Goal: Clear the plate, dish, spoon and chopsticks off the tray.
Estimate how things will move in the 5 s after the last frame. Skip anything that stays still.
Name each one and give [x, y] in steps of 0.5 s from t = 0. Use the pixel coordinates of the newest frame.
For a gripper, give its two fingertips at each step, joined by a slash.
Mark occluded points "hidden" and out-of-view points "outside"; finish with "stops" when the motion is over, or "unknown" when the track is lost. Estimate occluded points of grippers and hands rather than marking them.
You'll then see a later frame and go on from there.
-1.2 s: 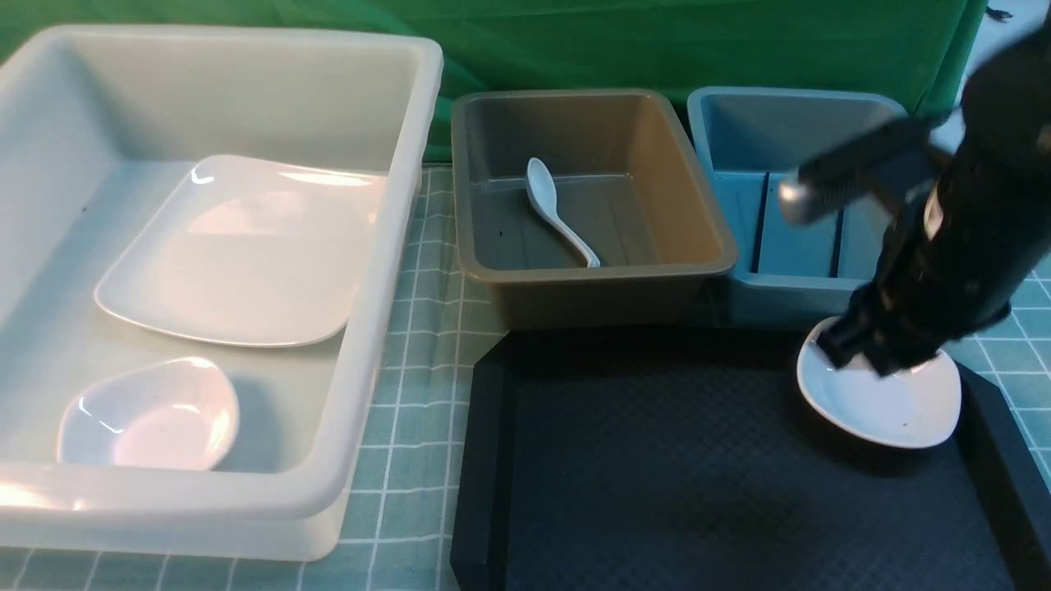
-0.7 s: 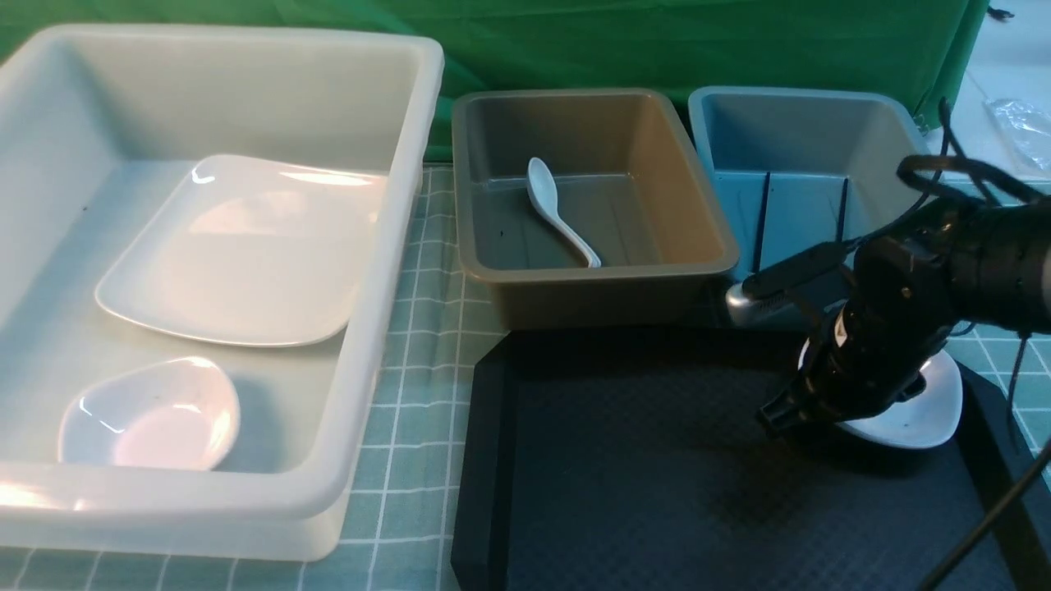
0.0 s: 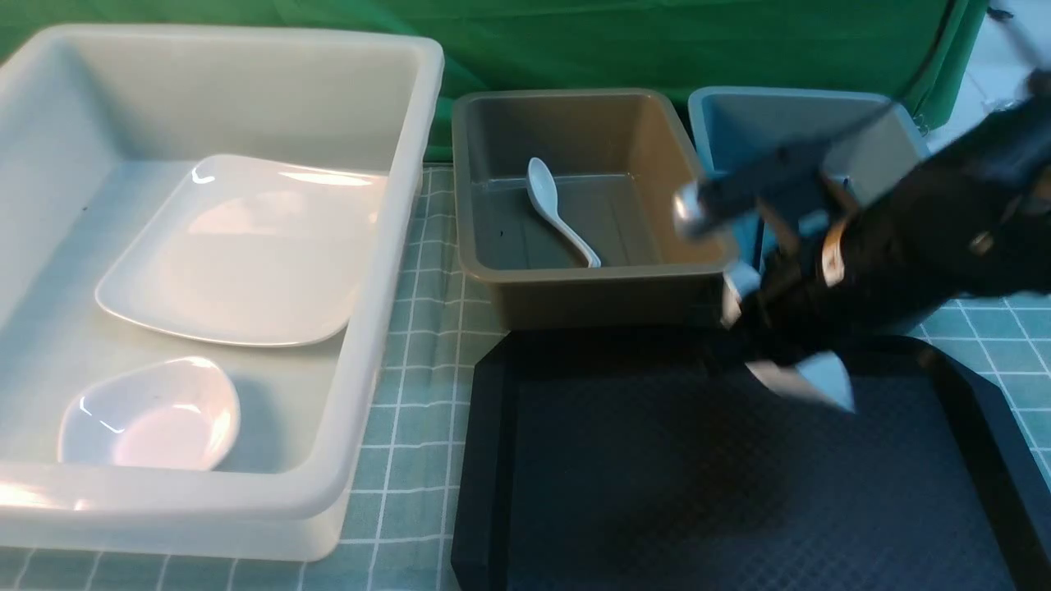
small white dish: [788, 338] [333, 105] [163, 290] [172, 352] [162, 394] [153, 414] [148, 417] stops
robot's right gripper: [751, 346]/[758, 341] [294, 131]/[302, 124] [125, 340]/[132, 333] [127, 377]/[133, 370] [112, 395]/[139, 367] [112, 401]/[150, 362] outside outside outside outside outside

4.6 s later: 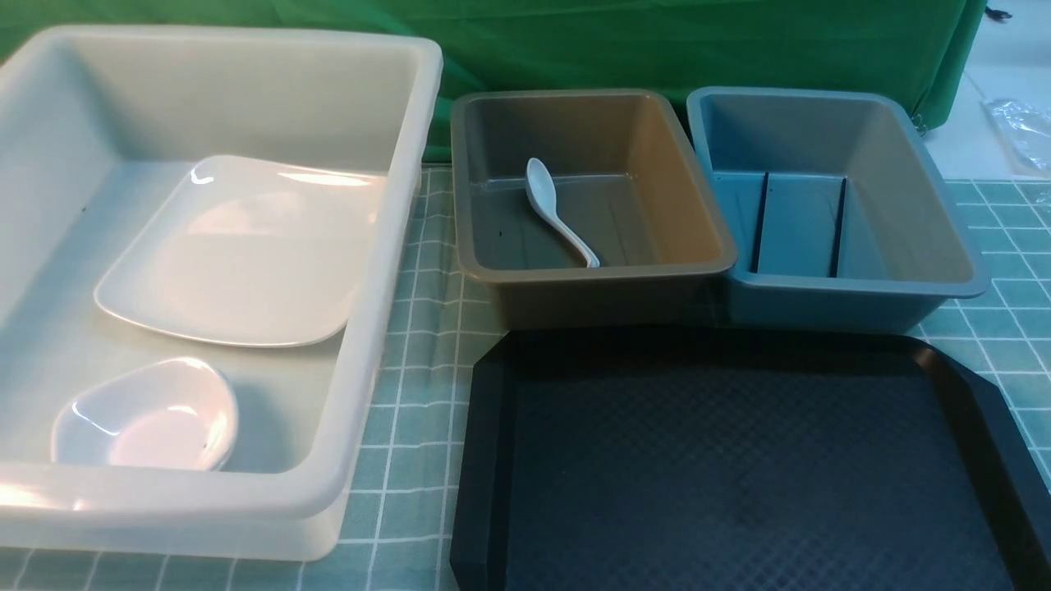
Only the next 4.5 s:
robot's left gripper: outside outside [13, 539]/[15, 539] stops

